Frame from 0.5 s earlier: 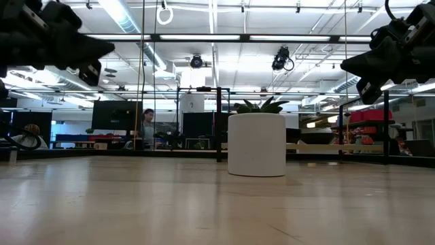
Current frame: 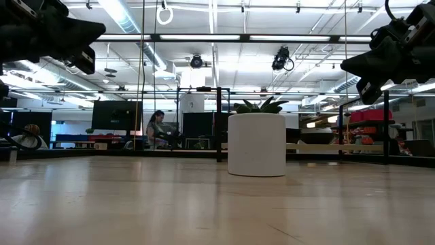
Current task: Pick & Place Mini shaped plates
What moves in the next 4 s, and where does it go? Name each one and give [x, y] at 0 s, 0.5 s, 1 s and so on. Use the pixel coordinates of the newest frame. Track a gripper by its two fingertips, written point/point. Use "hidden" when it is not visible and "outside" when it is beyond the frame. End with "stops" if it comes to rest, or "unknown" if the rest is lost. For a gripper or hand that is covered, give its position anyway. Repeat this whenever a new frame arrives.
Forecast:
robot's left gripper: [105, 30]/[105, 29] [109, 58]/[107, 55] [109, 57]/[107, 55] [104, 55]/[101, 53] [105, 51]/[103, 48] stops
robot's right gripper: [343, 65]/[342, 68] [343, 65]/[342, 68] [343, 65]/[342, 68] [343, 65]/[342, 68] [343, 65]/[342, 68] [342, 59]/[340, 61] [351, 54]/[349, 55] stops

